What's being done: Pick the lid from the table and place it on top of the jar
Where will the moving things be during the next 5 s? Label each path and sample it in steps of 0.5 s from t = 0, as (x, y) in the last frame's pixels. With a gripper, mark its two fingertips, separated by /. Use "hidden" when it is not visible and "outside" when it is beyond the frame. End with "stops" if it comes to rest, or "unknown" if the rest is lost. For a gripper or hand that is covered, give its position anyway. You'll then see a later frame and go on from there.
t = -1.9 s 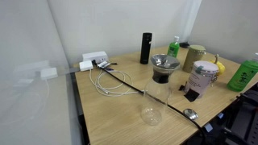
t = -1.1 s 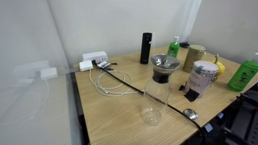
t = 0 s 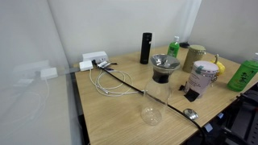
gripper: outside (237, 3)/outside (242, 9)/(224, 5) (243, 11)/(225, 8) (252, 50)/(236, 55) (249, 61)/(231, 69) (246, 61)/(227, 69) (231, 74)/(206, 80) (226, 88)/(198, 91) (217, 95)/(190, 97) (217, 95)/(190, 96)

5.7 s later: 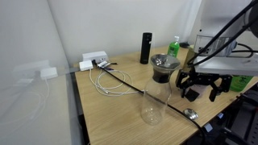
gripper: (209, 99)/(183, 97) (209, 110)/(183, 105) (208, 111)/(182, 106) (205, 111)/(180, 105) (204, 114)/(180, 107) (202, 117)/(180, 110) (197, 117)/(182, 112) (192, 115)/(185, 113) (188, 114)/(188, 114) (191, 115)/(185, 113) (198, 118)/(179, 112)

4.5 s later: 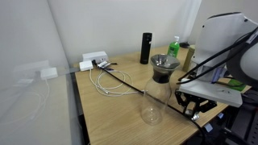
round metal lid: (192, 115) (192, 115) (191, 115) (191, 115) (190, 114) (188, 112) (185, 104) (183, 91) (180, 76) (179, 68) (176, 63)
gripper: (191, 116)/(184, 113) (198, 118)/(179, 112) (201, 114)/(178, 106) (196, 115)/(180, 109) (191, 115)/(187, 113) (189, 114)/(188, 113) (185, 106)/(183, 106) (183, 88)/(182, 88) (181, 71)/(179, 71) (180, 68)/(178, 67) (177, 65)/(175, 64)

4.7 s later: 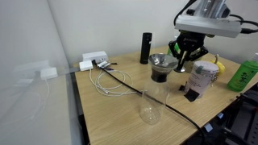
round metal lid: (179, 68) (173, 58) (173, 45) (173, 39) (173, 37) (172, 33) (174, 40) (173, 52) (166, 57) (164, 60) (164, 63)
gripper: (179, 68)/(178, 67) (173, 57)/(172, 57) (175, 40)/(173, 40) (174, 37)/(172, 37) (174, 37)/(172, 36) (173, 29)/(171, 29) (176, 37)/(173, 37) (176, 50)/(173, 50) (167, 53)/(164, 53) (164, 59)/(162, 59) (165, 64)/(163, 64)

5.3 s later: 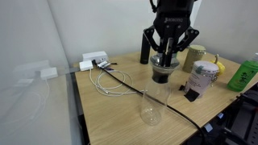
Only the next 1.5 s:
gripper: (166, 66)/(162, 66) (173, 63)/(153, 63) (173, 53)/(144, 51) (173, 41)/(144, 37)

